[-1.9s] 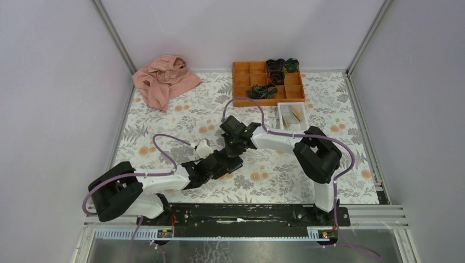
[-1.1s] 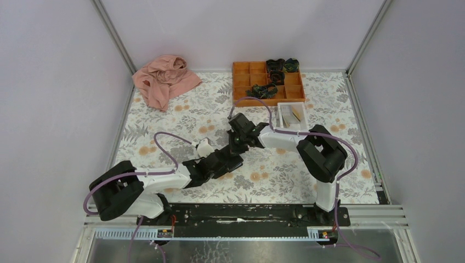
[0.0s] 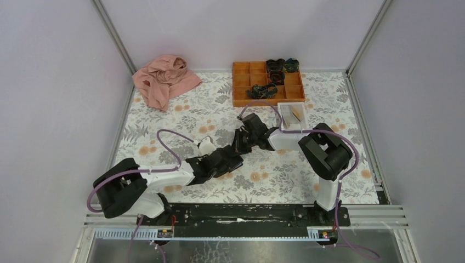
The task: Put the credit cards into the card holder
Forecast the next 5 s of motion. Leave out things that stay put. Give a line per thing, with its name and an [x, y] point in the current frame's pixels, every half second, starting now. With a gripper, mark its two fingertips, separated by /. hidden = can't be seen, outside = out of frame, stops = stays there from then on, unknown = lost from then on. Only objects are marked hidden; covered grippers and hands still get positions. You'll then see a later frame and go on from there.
robot's left gripper: [224, 168]/[229, 165] [224, 168]/[229, 165] [224, 168]/[229, 165] [224, 167]/[231, 163] [212, 169]/[219, 165] [215, 149]/[215, 149] [230, 145]/[230, 145] [233, 148]/[233, 148] [232, 140]/[232, 140] [231, 148]/[231, 148] [226, 140]/[227, 139]

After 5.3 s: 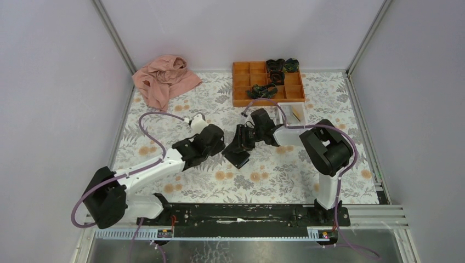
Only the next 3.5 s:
robot's left gripper: [221, 143]/[222, 142] [214, 152]/[216, 151] [216, 161]/[218, 160] [224, 165]/[226, 164] [230, 163]/[232, 162] [226, 159]/[228, 158] [221, 158]/[224, 157] [203, 147]/[221, 138]
robot's right gripper: [230, 150]/[234, 151] [235, 152]/[240, 153] [239, 142]/[239, 142] [257, 147]/[257, 147] [259, 158]/[259, 158] [251, 165]/[251, 165] [252, 168]/[252, 168] [255, 143]/[275, 138]

